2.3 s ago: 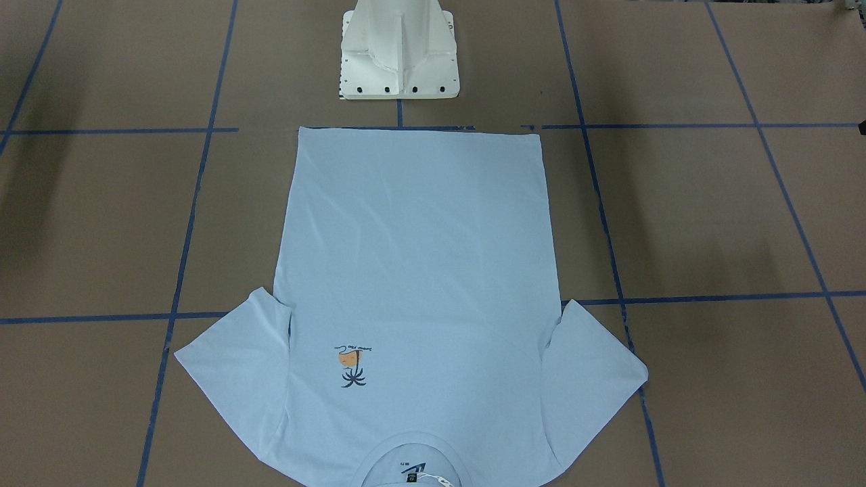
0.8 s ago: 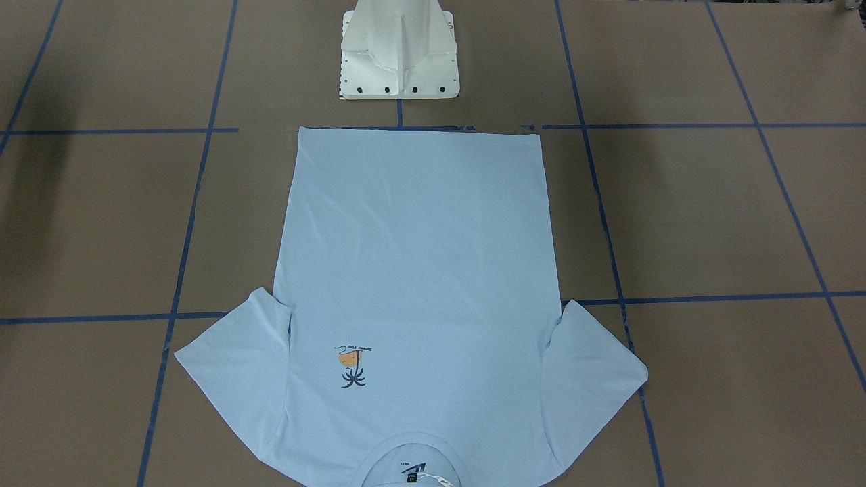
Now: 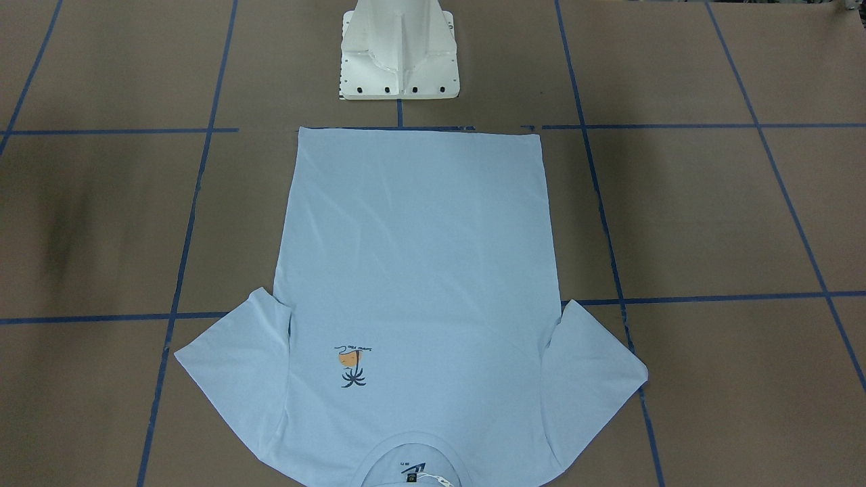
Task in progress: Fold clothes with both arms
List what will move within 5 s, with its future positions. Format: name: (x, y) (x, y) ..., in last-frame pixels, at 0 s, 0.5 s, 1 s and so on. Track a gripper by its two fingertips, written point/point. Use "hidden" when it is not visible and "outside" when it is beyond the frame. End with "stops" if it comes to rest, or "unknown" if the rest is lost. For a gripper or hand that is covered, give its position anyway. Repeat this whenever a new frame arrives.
robot's left gripper: outside outside outside outside outside outside outside outside outside outside outside/(832, 244)
robot's right gripper: outside (172, 359)/(114, 368) (205, 362)/(165, 367) (201, 358)/(167, 363) (185, 361)/(181, 361) (203, 371)/(203, 371) (295, 362)/(295, 362) (334, 346)/(334, 346) (358, 341)/(333, 340) (328, 360)/(266, 362) (161, 357)/(91, 368)

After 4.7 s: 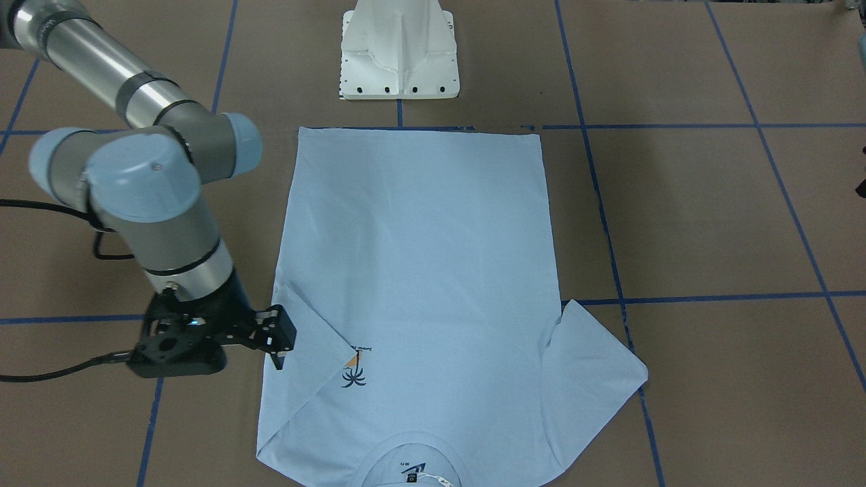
robot's left gripper: outside/(863, 196) outside/(812, 271) (768, 340)/(718, 328) (684, 353)/(656, 350) (659, 364)/(633, 362) (644, 368)/(625, 366) (636, 373)/(630, 372) (611, 369)/(610, 369) (534, 357)/(533, 357) (513, 359)/(512, 359) (520, 354)/(487, 354)
robot's right gripper: (283, 364)/(218, 369) (79, 352)/(6, 368) outside outside stops

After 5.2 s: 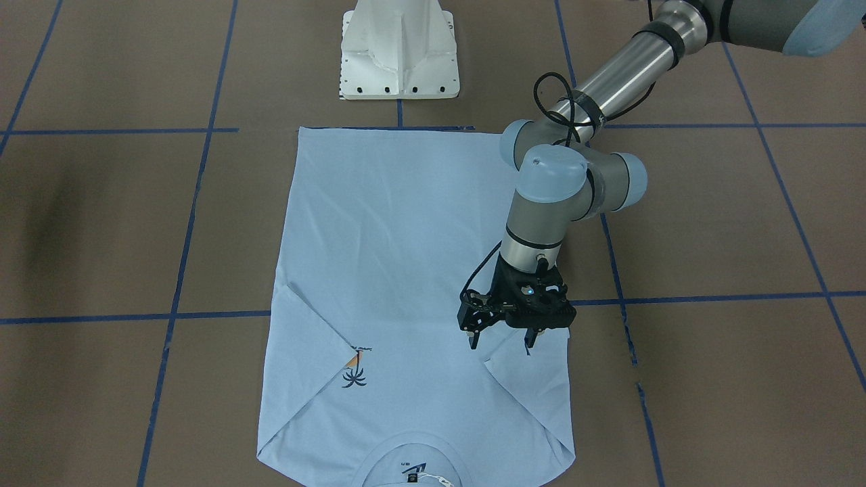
robot's left gripper: (524, 346)/(477, 347) (524, 329)/(471, 328) (542, 283)/(490, 277) (567, 227)/(519, 216) (585, 174)/(541, 163) (585, 159)/(545, 154) (556, 146)/(533, 147) (545, 138)/(524, 140) (538, 138)/(523, 140) stops
robot's right gripper: outside outside (8, 265)/outside (127, 201)/(77, 201) (217, 154)/(179, 151) (261, 135)/(233, 131) (273, 130)/(246, 126) (278, 129)/(251, 124) stops

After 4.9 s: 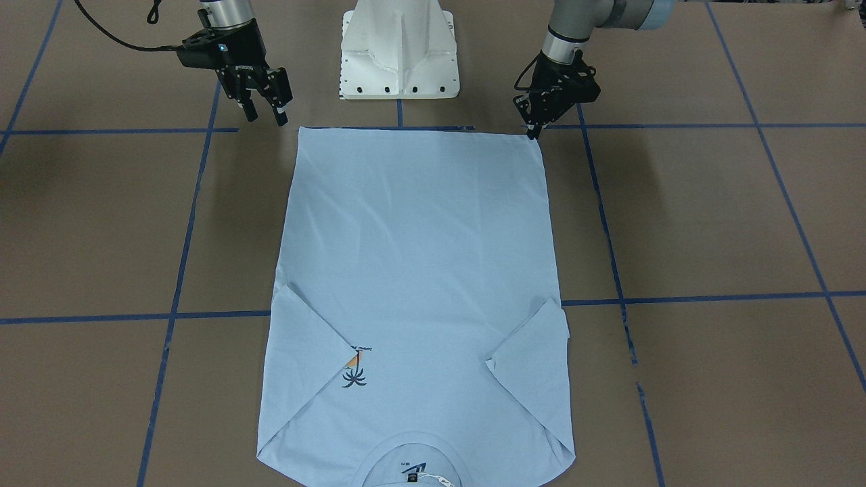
light blue T-shirt: (417, 319) (417, 319) (417, 319) (417, 319) (417, 319) (417, 319) (417, 319) (415, 315) (414, 312) (408, 266) (401, 218)
robot's left gripper: (533, 140)/(527, 140) (526, 139)/(526, 139) (521, 137)/(520, 137) (518, 136)/(518, 136) (518, 136)/(518, 136) (519, 137)/(518, 137) (518, 137)/(518, 137) (518, 137)/(518, 137) (514, 120)/(514, 120) (518, 50)/(518, 50) (523, 46)/(523, 46)
robot's right gripper: (283, 126)/(255, 122) (299, 126)/(274, 120) (309, 131)/(286, 122) (308, 134)/(288, 125) (306, 136)/(290, 130) (305, 137)/(290, 131) (312, 139)/(299, 134) (307, 139)/(303, 138) (298, 134)/(297, 134) (268, 59)/(267, 58) (260, 40)/(259, 40)

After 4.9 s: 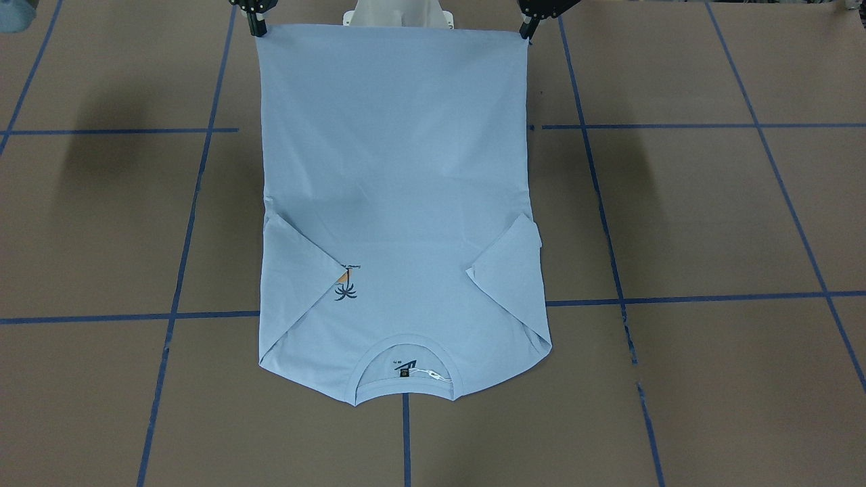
light blue T-shirt: (401, 214) (401, 248) (402, 273) (405, 297) stops
robot's left gripper: (524, 40)/(523, 40) (531, 119)/(530, 119) (560, 231)/(559, 231) (561, 314)/(560, 314) (559, 348)/(559, 348) (553, 354)/(553, 354) (570, 340)/(541, 339) (589, 292)/(539, 284) (579, 229)/(535, 221) (544, 212)/(526, 209) (540, 213)/(527, 211)
robot's right gripper: (260, 37)/(259, 37) (248, 94)/(247, 93) (247, 205)/(246, 204) (246, 286)/(245, 285) (257, 333)/(256, 333) (257, 347)/(256, 346) (283, 349)/(255, 337) (297, 341)/(246, 325) stops

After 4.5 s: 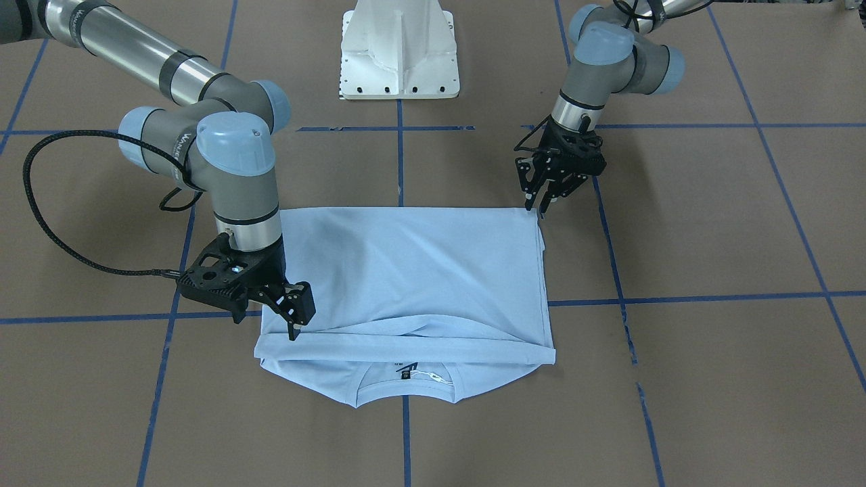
light blue T-shirt: (406, 300) (406, 300) (406, 300) (414, 304) (444, 319) (461, 338) (479, 357) (484, 363) stops
robot's left gripper: (543, 212)/(526, 209) (541, 213)/(527, 211) (535, 214)/(525, 212) (540, 219)/(540, 219) (599, 283)/(599, 283) (635, 390)/(635, 390) (656, 430)/(653, 430) (660, 405)/(618, 397) (665, 397)/(606, 385) (663, 392)/(604, 380) (652, 379)/(596, 365)
robot's right gripper: (294, 337)/(243, 322) (293, 337)/(242, 322) (291, 337)/(240, 322) (290, 337)/(240, 322) (291, 337)/(241, 321) (295, 335)/(245, 321) (314, 325)/(263, 315) (359, 308)/(309, 307) (389, 300)/(340, 304) (379, 312)/(327, 309) (361, 322)/(335, 319)

